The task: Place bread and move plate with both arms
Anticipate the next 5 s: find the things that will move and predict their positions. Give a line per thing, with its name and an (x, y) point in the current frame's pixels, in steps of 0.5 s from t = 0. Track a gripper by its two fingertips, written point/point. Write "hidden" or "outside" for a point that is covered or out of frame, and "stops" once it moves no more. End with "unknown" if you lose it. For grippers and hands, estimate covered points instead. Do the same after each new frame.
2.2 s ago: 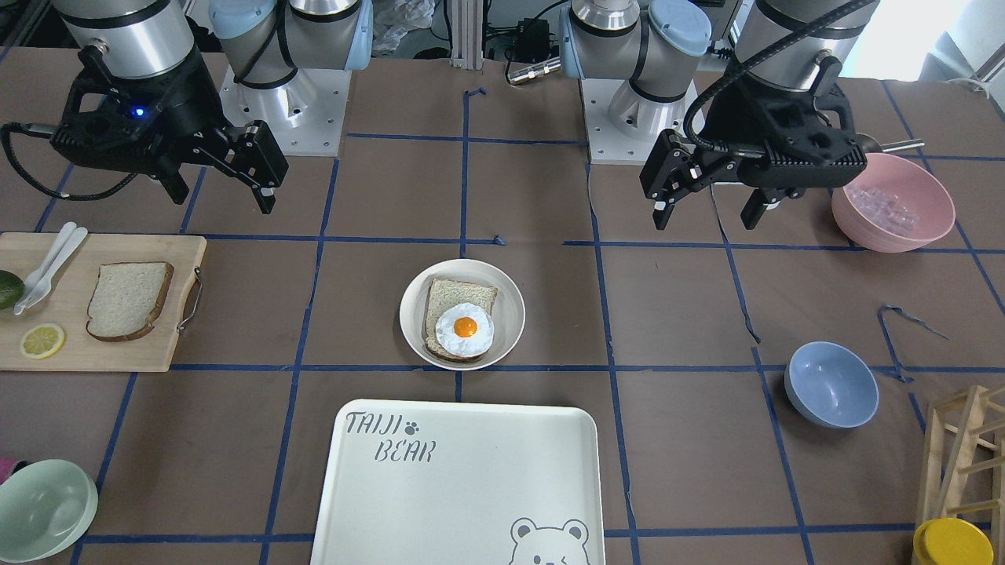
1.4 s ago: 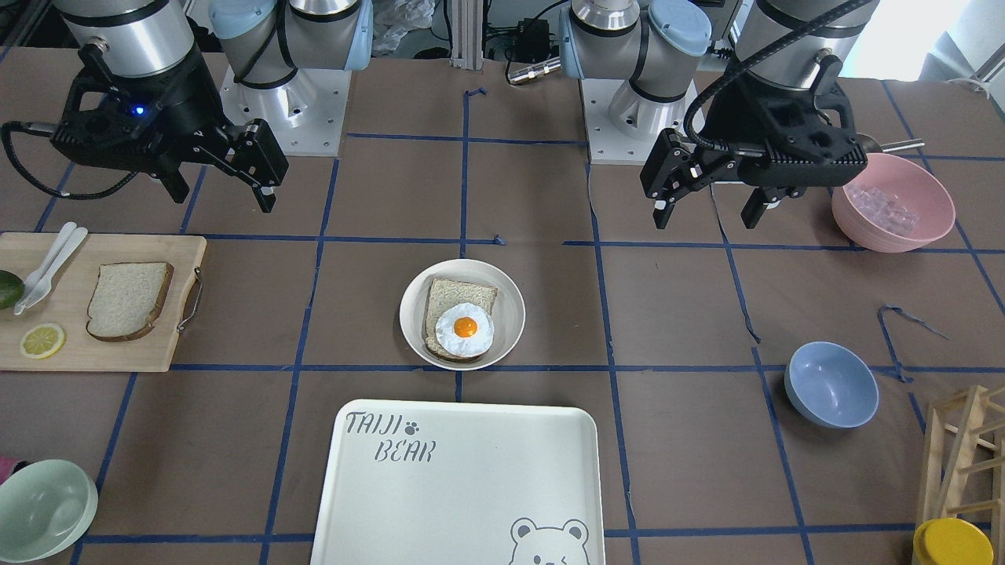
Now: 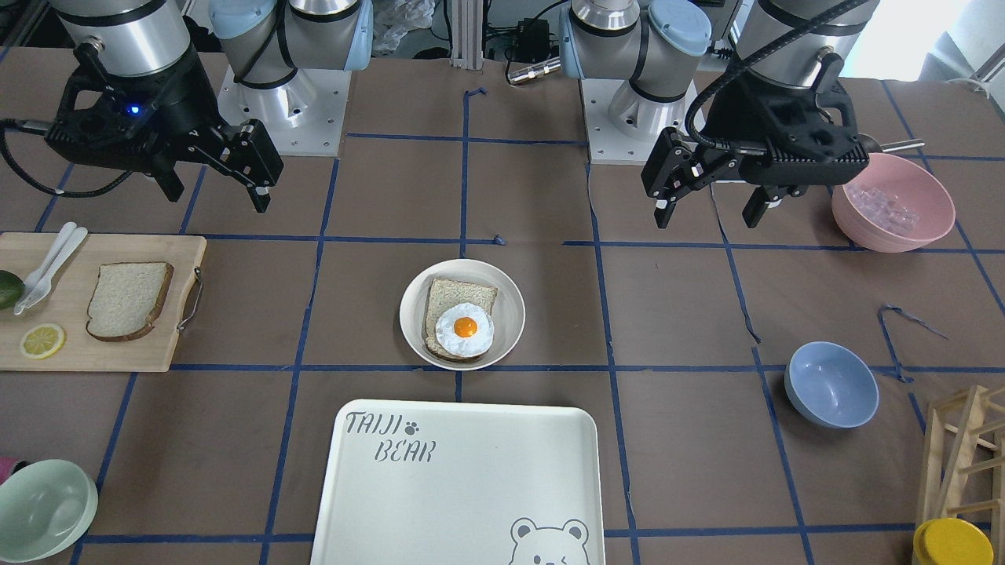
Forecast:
robot's right gripper: (263, 206)/(183, 196) (266, 204)/(187, 195) (265, 205)/(186, 195) (262, 209)/(183, 199) (211, 243)/(136, 225) (154, 267)/(93, 239) (147, 283)/(100, 255) (157, 308)/(124, 287) (158, 323)/(125, 302) (156, 329)/(126, 309) (150, 325)/(136, 316)

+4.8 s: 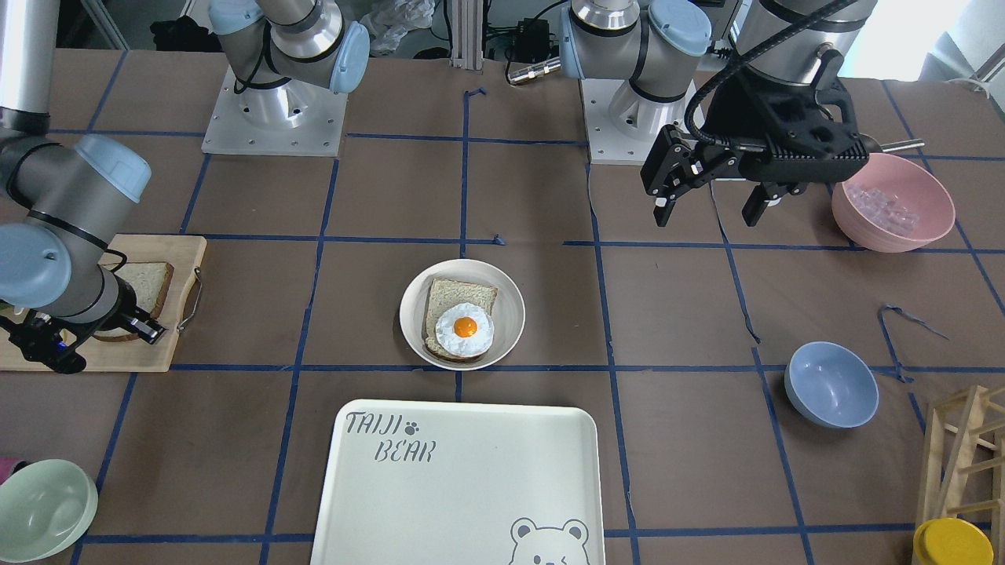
plain bread slice: (129, 300) (126, 299) (124, 297) (128, 291) (148, 273) (177, 255) (287, 251) (375, 250) (418, 263) (443, 283) (456, 297)
robot's right gripper: (156, 329)/(128, 311) (148, 324)/(137, 317) (136, 322)/(135, 321) (121, 314)/(119, 313) (128, 286)/(126, 285) (175, 262)/(173, 261) (281, 256)/(279, 255) (379, 250)/(377, 248) (429, 270)/(428, 269) (447, 288)/(446, 287) (464, 308)/(463, 307)

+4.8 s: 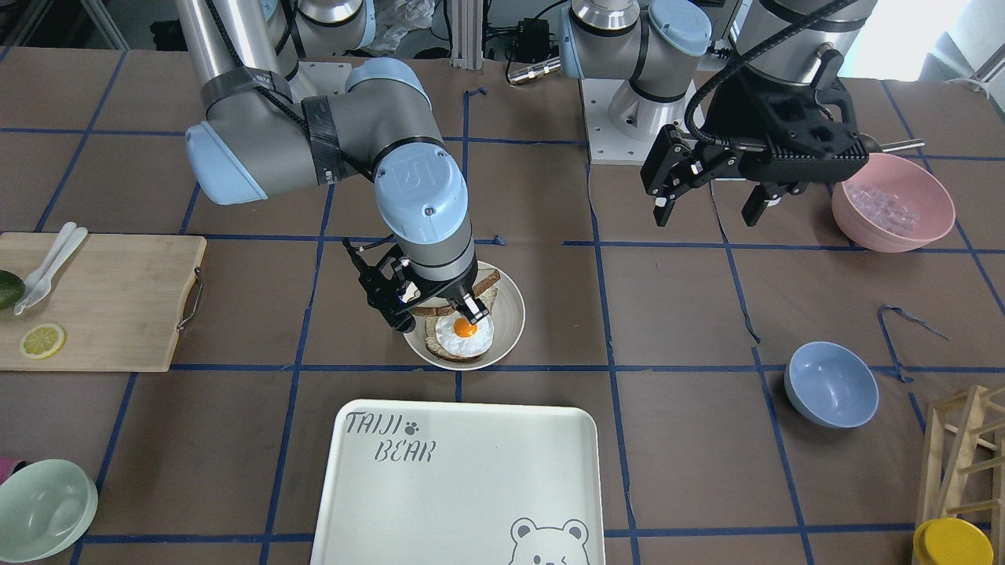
robot's left gripper: (744, 225)/(663, 226) (744, 225)/(663, 226) (744, 225)/(663, 226) (739, 228)/(659, 228) (716, 240)/(641, 238) (681, 257)/(612, 255) (642, 287)/(579, 284) (600, 302)/(541, 299) (568, 316)/(514, 311) (555, 322)/(504, 316) (535, 323)/(516, 321)
robot's right gripper: (457, 299)/(456, 298) (469, 316)/(465, 310) (476, 332)/(455, 308) (424, 312)/(382, 278) (363, 269)/(305, 240) (300, 228)/(229, 210) (290, 208)/(214, 197) (291, 198)/(213, 195) (290, 198)/(211, 194) (289, 201)/(210, 197) (290, 207)/(210, 203)

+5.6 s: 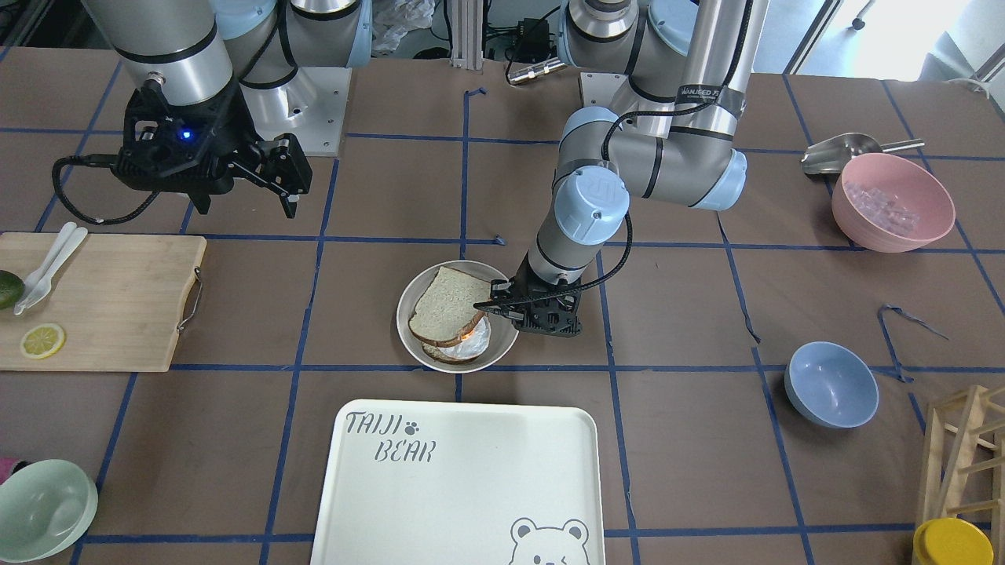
plain bread slice: (451, 306) (444, 329) (439, 355) (450, 411) (461, 466) (465, 485) stops
round white plate: (458, 315) (452, 339) (447, 366) (454, 421) (462, 475) (465, 494) stops
bread slice with fried egg: (455, 320) (450, 346) (445, 374) (453, 429) (461, 485) (463, 504) stops
robot's left gripper: (519, 322)/(515, 322) (510, 324)/(508, 323) (511, 358)/(509, 358) (533, 431)/(531, 431) (535, 486)/(533, 486) (543, 495)/(525, 495) (571, 466)/(516, 466) (611, 349)/(544, 347) (656, 220)/(582, 217) (689, 221)/(611, 213) (699, 242)/(619, 233)

